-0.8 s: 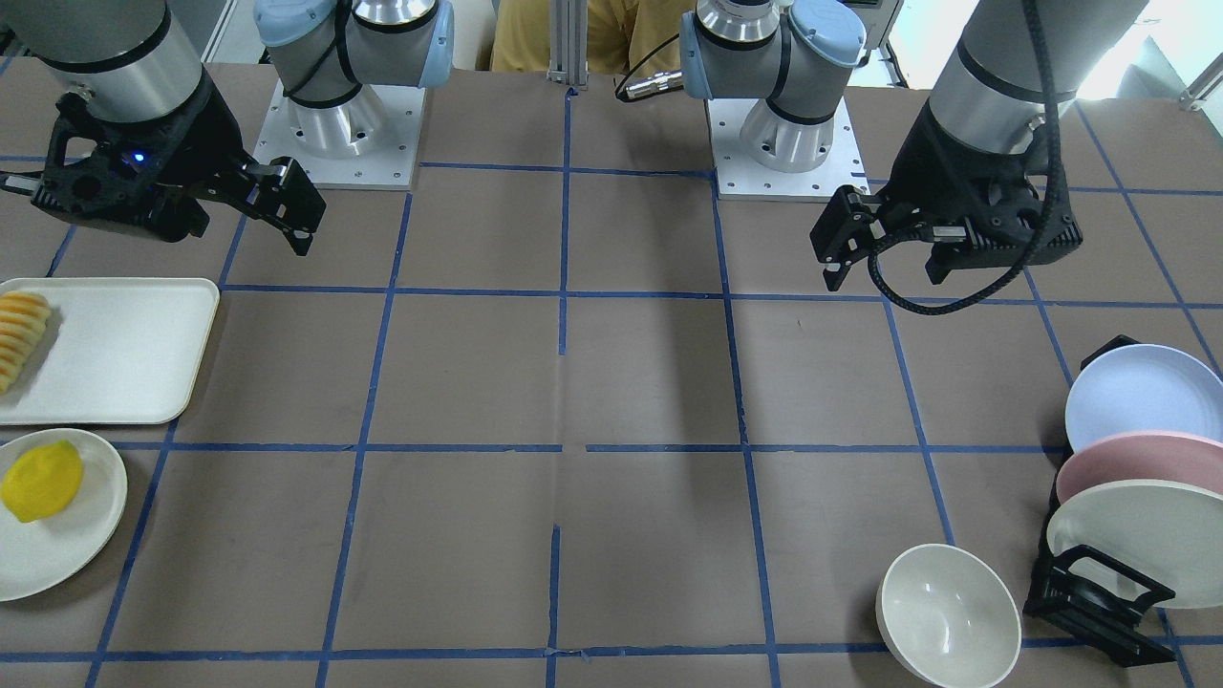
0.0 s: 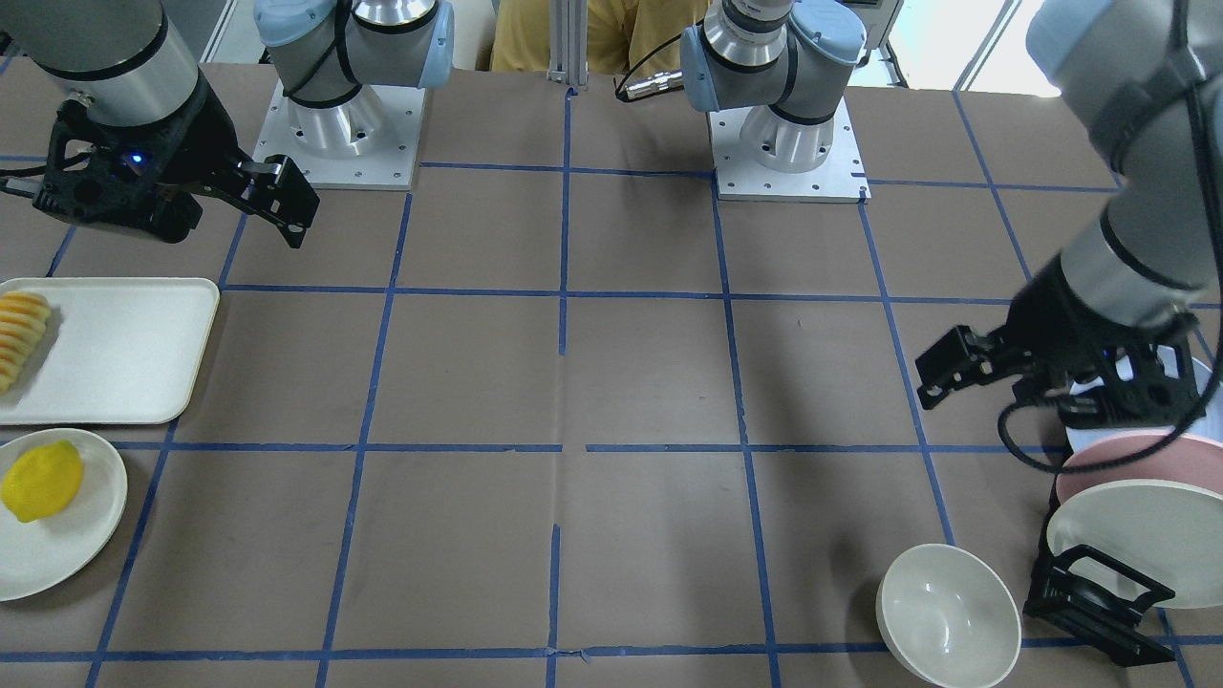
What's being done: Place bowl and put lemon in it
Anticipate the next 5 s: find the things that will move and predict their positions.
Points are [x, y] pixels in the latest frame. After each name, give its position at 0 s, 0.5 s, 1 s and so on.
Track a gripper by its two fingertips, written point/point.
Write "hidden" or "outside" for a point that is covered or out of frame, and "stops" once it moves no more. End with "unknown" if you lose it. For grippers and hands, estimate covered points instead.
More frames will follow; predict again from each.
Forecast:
white bowl: [948, 615] [948, 615] [948, 615] [948, 615] [942, 605] [932, 594] [878, 570] [825, 545] [727, 507] [589, 458] [554, 439]
yellow lemon: [42, 480] [42, 480] [42, 480] [42, 480] [42, 480] [41, 478] [34, 463] [27, 447] [55, 429] [158, 409] [295, 397]
robot's left gripper: [1011, 397]/[924, 400] [1037, 529]/[960, 530] [1027, 576]/[953, 572] [1011, 599]/[943, 596] [985, 597]/[973, 597] [986, 587]/[985, 587] [985, 573]/[985, 573] [956, 560]/[956, 560] [780, 494]/[780, 494] [634, 442]/[634, 442] [605, 422]/[605, 422]
robot's right gripper: [296, 239]/[201, 221] [202, 268]/[109, 250] [70, 348]/outside [33, 436]/outside [53, 463]/outside [77, 470]/outside [73, 473]/[19, 473] [52, 458]/[0, 457] [71, 422]/[15, 420] [186, 397]/[129, 394] [327, 386]/[272, 381]

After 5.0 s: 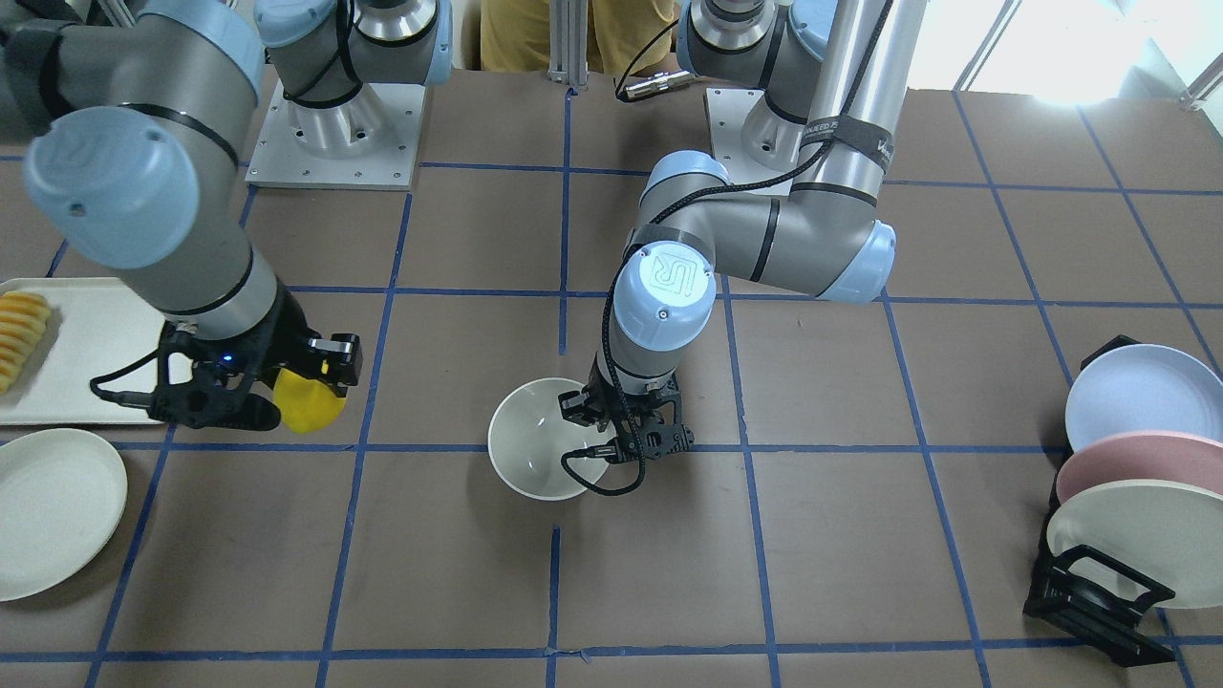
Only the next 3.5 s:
yellow lemon: [308, 396] [407, 414] [507, 431] [554, 443] stops
robot's left gripper: [606, 423]/[606, 423] [676, 425]/[625, 433] [810, 354]/[735, 357] [875, 282]/[788, 277] [872, 258]/[780, 250] [875, 246]/[782, 238] [890, 250]/[797, 245] [885, 242]/[792, 237]
robot's right gripper: [337, 385]/[282, 380] [420, 386]/[367, 382] [536, 423]/[486, 422] [574, 420]/[529, 419] [577, 429]/[531, 429] [582, 422]/[509, 421] [492, 384]/[410, 376] [362, 281]/[274, 266]

